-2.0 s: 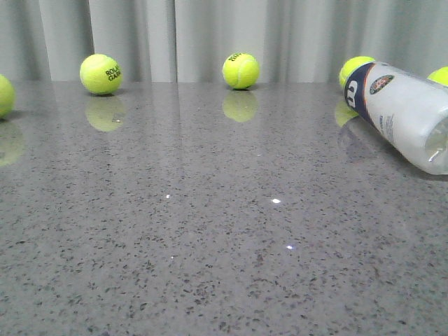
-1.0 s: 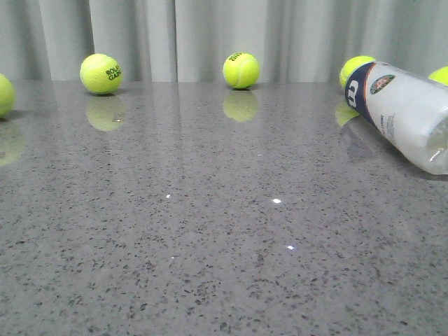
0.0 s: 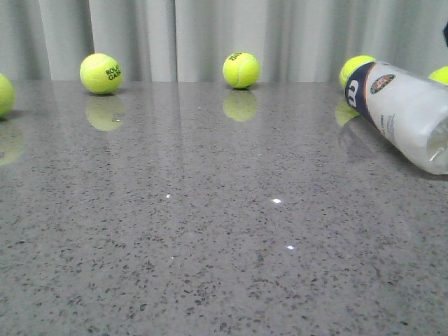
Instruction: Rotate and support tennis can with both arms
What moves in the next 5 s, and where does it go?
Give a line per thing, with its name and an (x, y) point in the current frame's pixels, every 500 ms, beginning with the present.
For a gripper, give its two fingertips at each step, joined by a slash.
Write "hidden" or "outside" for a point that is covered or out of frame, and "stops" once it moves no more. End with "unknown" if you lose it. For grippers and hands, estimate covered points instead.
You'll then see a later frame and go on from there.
white and blue tennis can: (404, 113) (405, 113) (368, 113) (307, 113) (291, 115) (289, 113) stops
robot's right gripper: outside (381, 85)/(443, 100) (347, 65)/(388, 68) (292, 108)/(293, 84) (287, 119)/(286, 90) (299, 73)/(297, 43) (325, 8)/(325, 8) outside outside outside outside

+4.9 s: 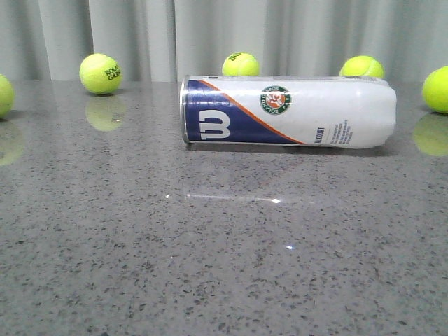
white and blue tennis can: (288, 111) (288, 113) (287, 109) (289, 111) (292, 108) (299, 100) (271, 63) (228, 36) (199, 32) (194, 44) (191, 46)
robot's left gripper: outside outside (39, 53)/(64, 9) (143, 67)/(165, 29) (187, 93)/(203, 62) (206, 62)/(209, 57) (197, 18)/(198, 15) outside outside outside outside

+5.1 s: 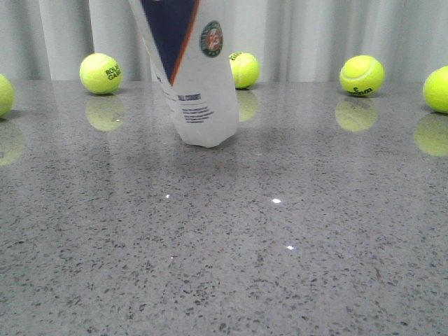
white and blue tennis can: (189, 45) (196, 44) (204, 43) stops

